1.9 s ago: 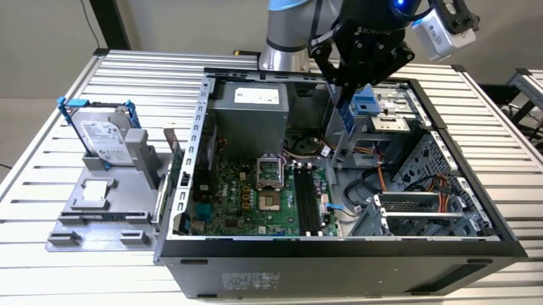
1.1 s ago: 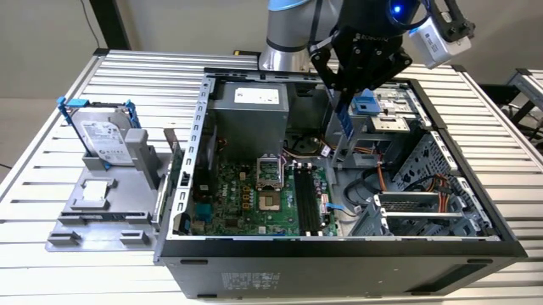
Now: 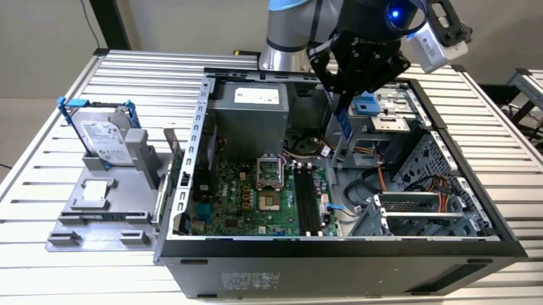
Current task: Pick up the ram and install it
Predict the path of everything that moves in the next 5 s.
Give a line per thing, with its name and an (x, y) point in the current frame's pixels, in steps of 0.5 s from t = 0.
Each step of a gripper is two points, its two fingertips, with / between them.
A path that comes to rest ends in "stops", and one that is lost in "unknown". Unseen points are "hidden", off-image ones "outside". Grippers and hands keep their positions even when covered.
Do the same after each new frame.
blue RAM stick: (339, 112) (339, 115) (339, 118) (340, 122) (340, 126) (339, 130) (338, 134) (336, 138) (335, 142) (333, 147) (332, 150)
gripper: (338, 111)/(338, 111) (337, 114)/(337, 114) (337, 117)/(337, 117) (339, 121)/(339, 121) (339, 124)/(339, 124) (339, 127)/(339, 127) (337, 131)/(337, 131) (336, 135)/(336, 135) (335, 139)/(335, 139) (333, 142)/(333, 142) (332, 146)/(332, 146)

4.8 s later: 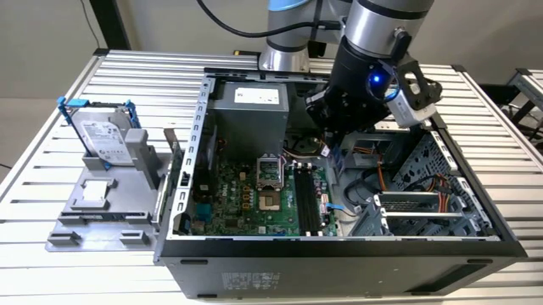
blue RAM stick: (333, 149) (332, 151) (331, 153) (330, 155) (329, 158) (327, 163) (326, 166) (325, 170) (324, 174) (324, 179) (323, 183)
gripper: (332, 145)/(332, 145) (332, 148)/(332, 148) (331, 149)/(331, 149) (331, 151)/(331, 151) (329, 154)/(329, 154) (328, 157)/(328, 157) (327, 160)/(327, 160) (325, 163)/(325, 163) (325, 168)/(325, 168) (324, 173)/(324, 173) (323, 177)/(323, 177)

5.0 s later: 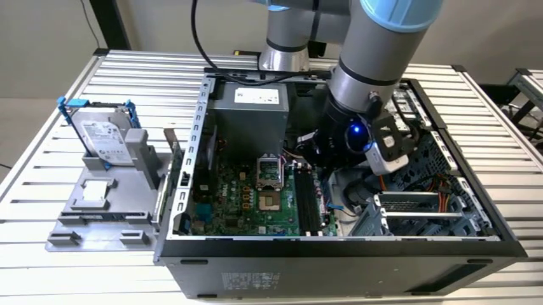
blue RAM stick: (323, 183) (322, 187) (321, 191) (320, 194) stops
gripper: (323, 177)/(323, 177) (323, 183)/(323, 183) (323, 187)/(323, 187) (321, 189)/(321, 189) (320, 192)/(320, 192) (319, 194)/(319, 194) (319, 196)/(319, 196) (319, 196)/(319, 196) (320, 195)/(320, 195) (321, 198)/(321, 198) (321, 194)/(321, 194)

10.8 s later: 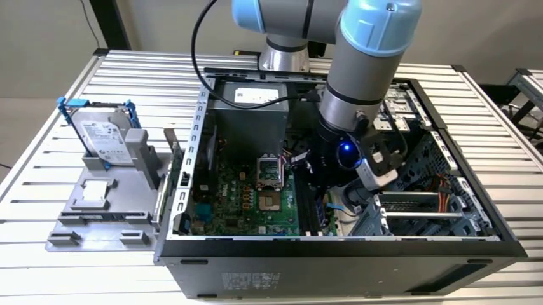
gripper: (317, 197)/(317, 197) (317, 196)/(317, 196) (316, 198)/(316, 198) (316, 198)/(316, 198) (340, 195)/(294, 192) (343, 189)/(296, 185) (333, 187)/(307, 185) (319, 189)/(319, 189) stops

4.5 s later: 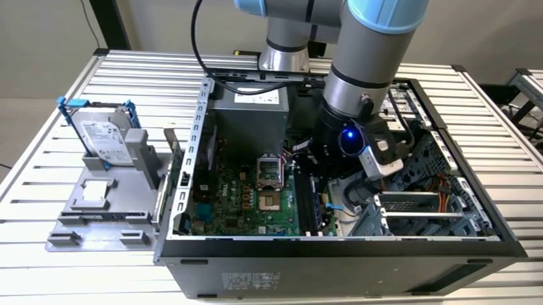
gripper: (319, 189)/(319, 189) (319, 189)/(319, 189) (315, 185)/(315, 185) (312, 182)/(312, 182) (313, 180)/(313, 180) (315, 180)/(315, 180) (318, 180)/(318, 180) stops

